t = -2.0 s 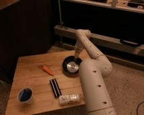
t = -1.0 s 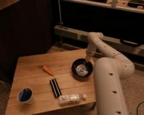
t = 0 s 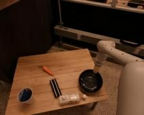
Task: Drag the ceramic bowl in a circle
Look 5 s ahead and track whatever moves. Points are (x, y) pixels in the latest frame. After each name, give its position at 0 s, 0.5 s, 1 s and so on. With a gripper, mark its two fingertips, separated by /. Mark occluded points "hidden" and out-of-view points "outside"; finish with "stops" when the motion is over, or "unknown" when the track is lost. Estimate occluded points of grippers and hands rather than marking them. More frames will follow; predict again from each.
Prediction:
black ceramic bowl: (91, 81) (78, 81) (68, 82) (69, 74) (72, 66) (77, 65) (81, 67) (88, 74) (80, 77) (73, 80) (65, 83)
robot's right gripper: (93, 72)/(92, 72) (78, 71)/(78, 72) (69, 72)/(69, 72) (71, 64)/(71, 64) (76, 57)/(76, 57) (81, 57)/(81, 57) (86, 60)/(86, 60) (94, 67)/(93, 68) (90, 71)/(90, 71) (74, 70)/(74, 71) (66, 72)/(66, 73)

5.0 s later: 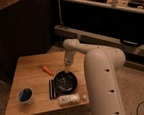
black ceramic bowl: (65, 83) (66, 77) (72, 69) (83, 71) (83, 75) (77, 80) (71, 83) (68, 78) (67, 72) (74, 69) (87, 72)
robot's right gripper: (66, 72)/(66, 73) (68, 66)/(68, 67) (77, 59)/(76, 60) (90, 63)/(90, 64) (92, 67)/(92, 68) (80, 71)/(80, 71) (72, 73)/(72, 73) (69, 67)/(69, 68) (68, 62)/(68, 62) (79, 60)/(79, 61) (93, 64)/(92, 64)

